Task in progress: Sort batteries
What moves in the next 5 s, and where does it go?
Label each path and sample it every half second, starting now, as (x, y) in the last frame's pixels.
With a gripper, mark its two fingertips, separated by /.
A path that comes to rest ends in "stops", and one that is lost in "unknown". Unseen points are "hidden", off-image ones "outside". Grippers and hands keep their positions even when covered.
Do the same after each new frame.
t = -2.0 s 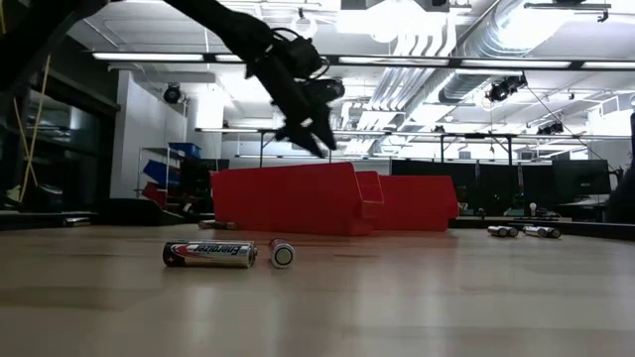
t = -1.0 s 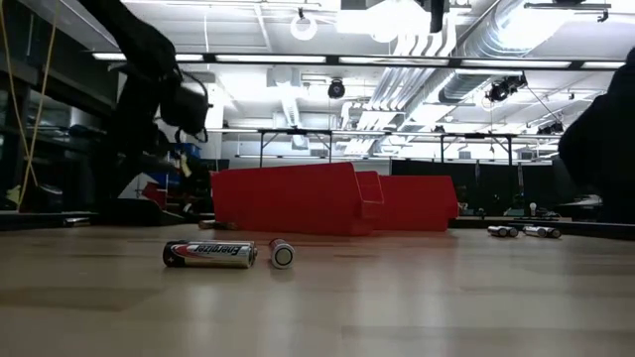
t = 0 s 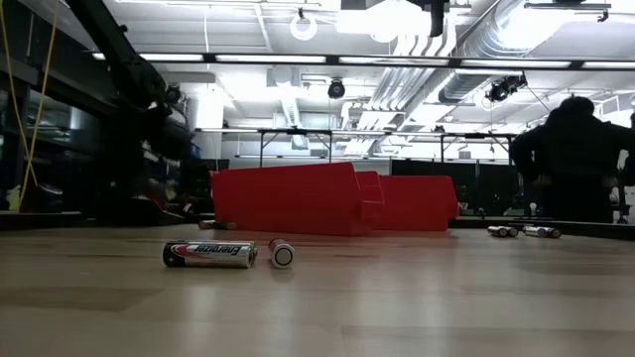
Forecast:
silver AA battery: (87, 221) (105, 223) (81, 224) (73, 224) (64, 224) (73, 224) (83, 224) (157, 179) (247, 124) hidden hidden
robot's left gripper: (89, 223)/(100, 226) (111, 222)/(122, 224) (84, 221)/(94, 223) (87, 203)/(91, 205) (57, 188)/(66, 191) (80, 204)/(66, 206) (87, 227)/(65, 231) (68, 233)/(65, 233) (175, 172)/(173, 170) (347, 116)/(348, 115) (343, 140)/(351, 139)

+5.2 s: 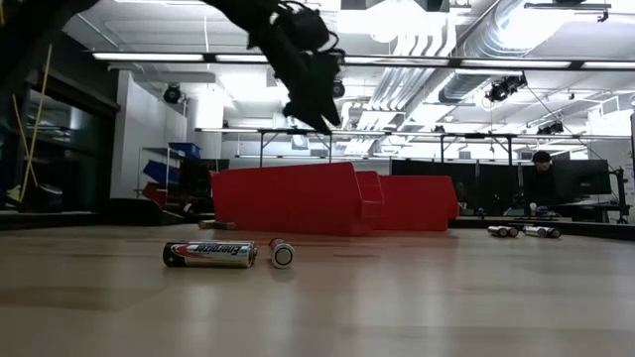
silver AA battery: (209, 224) (209, 224) (209, 224) (207, 224) (202, 224) (183, 222) (198, 147) hidden hidden hidden hidden
robot's left gripper: (326, 132)/(336, 124) (220, 130)/(233, 121) (176, 208)/(195, 206) (196, 225)/(214, 223) (189, 233)/(203, 233) (184, 235)/(187, 235) (181, 167)/(183, 167) (263, 141)/(266, 141) (241, 132)/(248, 126) (221, 184)/(228, 181) (230, 205)/(237, 204)

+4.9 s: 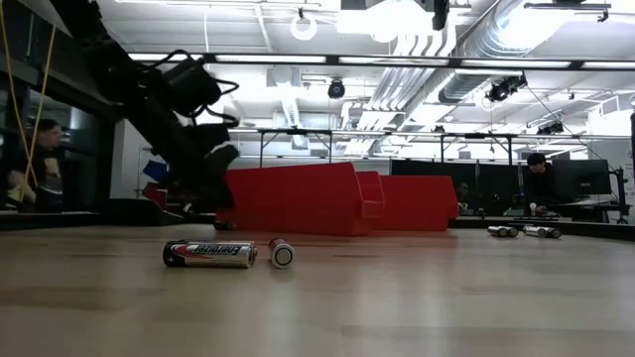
silver AA battery: (224, 225) (224, 225) (161, 229) hidden hidden hidden hidden hidden hidden hidden hidden
robot's left gripper: (227, 207)/(233, 206) (229, 220)/(235, 220) (222, 193)/(227, 188) (83, 171)/(61, 159) (46, 237)/outside (42, 249)/outside outside (1, 220)/outside outside outside outside
robot's right gripper: outside outside outside outside outside outside outside (378, 3)/(378, 3) (365, 24)/(365, 24) stops

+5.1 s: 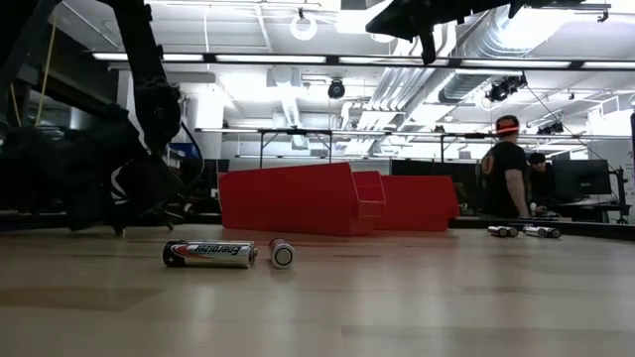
robot's left gripper: outside outside outside outside (29, 215)/(29, 215) (4, 211)/(3, 213) (12, 214)/(17, 219) (11, 221)/(18, 225) (30, 206)/(43, 207) (82, 188)/(101, 186) (18, 187)/(47, 186)
robot's right gripper: (365, 28)/(365, 28) (365, 28)/(365, 28) (365, 29)/(365, 29) (366, 32)/(366, 32) (366, 32)/(366, 32) (366, 35)/(366, 35) (361, 47)/(361, 47) stops

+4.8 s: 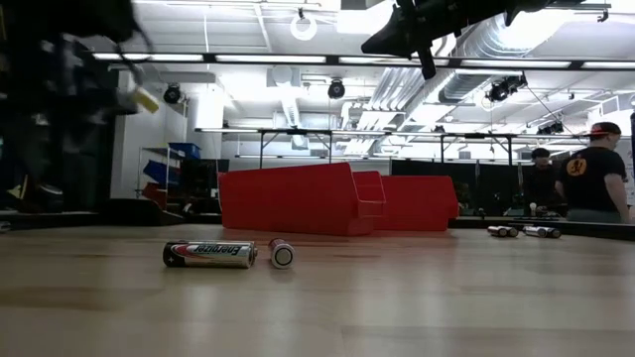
robot's left gripper: (42, 183)/(65, 181) outside/(16, 183) outside/(5, 225) outside outside outside outside (34, 228)/(58, 234) (58, 156)/(79, 163) outside outside
robot's right gripper: (362, 49)/(362, 49) (363, 50)/(363, 51) (365, 56)/(365, 56) (371, 67)/(371, 67) (371, 65)/(371, 65) (373, 67)/(373, 67) (366, 80)/(366, 80) (365, 80)/(365, 81) (365, 81)/(365, 81) (361, 78)/(361, 78) (357, 74)/(357, 74)

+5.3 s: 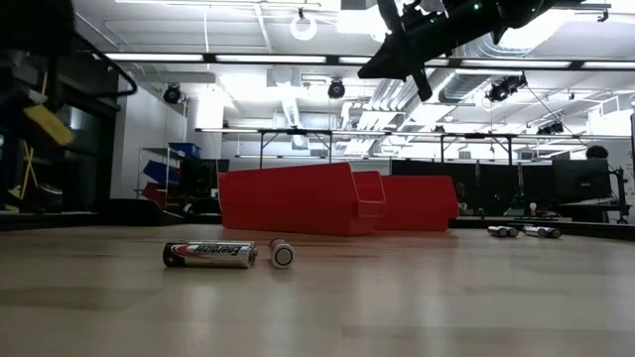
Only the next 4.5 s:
robot's right gripper: (358, 75)/(358, 75) (346, 86)/(346, 86) (340, 88)/(340, 88) stops

